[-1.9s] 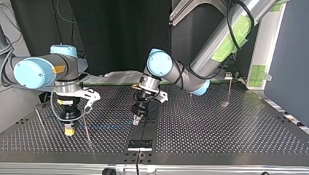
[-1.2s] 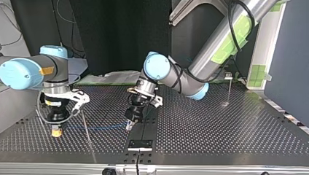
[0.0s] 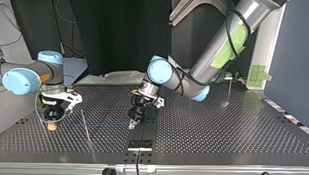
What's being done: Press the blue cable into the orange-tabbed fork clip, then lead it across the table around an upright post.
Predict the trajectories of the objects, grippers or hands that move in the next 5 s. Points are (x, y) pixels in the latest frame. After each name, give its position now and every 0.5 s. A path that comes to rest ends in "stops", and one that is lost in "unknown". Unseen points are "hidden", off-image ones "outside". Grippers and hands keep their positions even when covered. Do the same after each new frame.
blue cable: (111, 122) (114, 121) (116, 120) (116, 118) (117, 117) (118, 116) (119, 116) (119, 115) (120, 113) (120, 111) (119, 109)
robot's left gripper: (131, 128) (133, 125) (132, 123) (131, 120) (135, 118) (139, 120) (140, 120) (148, 117) (148, 116) (148, 116) (146, 113)
robot's right gripper: (54, 124) (66, 117) (74, 109) (77, 105) (79, 101) (84, 95) (85, 93) (89, 89) (88, 82) (90, 75) (91, 72)

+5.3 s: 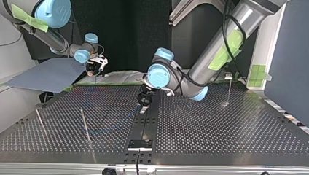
blue cable: (119, 108) (117, 106) (116, 105) (115, 104) (114, 103) (113, 103) (113, 103) (114, 103) (115, 103) stops
robot's left gripper: (141, 109) (131, 104) (119, 104) (106, 102) (101, 105) (96, 113) (91, 115) (94, 106) (96, 107) (105, 104) (110, 103)

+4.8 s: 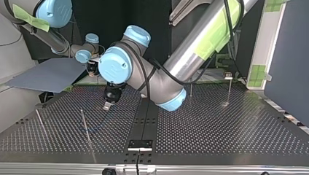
blue cable: (116, 102) (117, 102) (118, 101) (119, 100) (119, 99) stops
robot's left gripper: (108, 104) (114, 104) (117, 105) (125, 102) (135, 107) (151, 110) (167, 106) (171, 97) (177, 90) (186, 86) (196, 84)

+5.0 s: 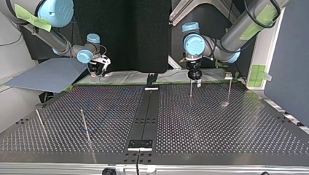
robot's left gripper: (196, 84) (209, 80) (215, 71) (217, 57) (206, 44) (198, 51) (201, 59) (203, 66) (212, 68) (212, 67) (213, 70)

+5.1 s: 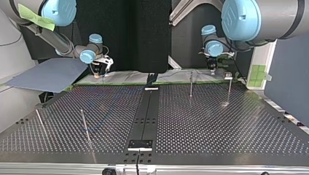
robot's left gripper: (213, 72) (213, 74) (216, 74) (218, 77) (215, 77) (216, 77) (215, 77) (216, 78) (217, 80) (214, 84) (209, 84)

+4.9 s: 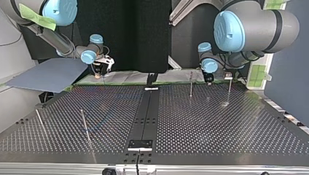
blue cable: (119, 100) (119, 101) (118, 100) (118, 98) (117, 97) (117, 94) (117, 90) (117, 88) stops
robot's left gripper: (210, 84) (209, 85) (207, 82) (203, 78) (202, 76) (201, 71) (197, 74) (197, 74) (197, 73) (197, 73) (198, 75)

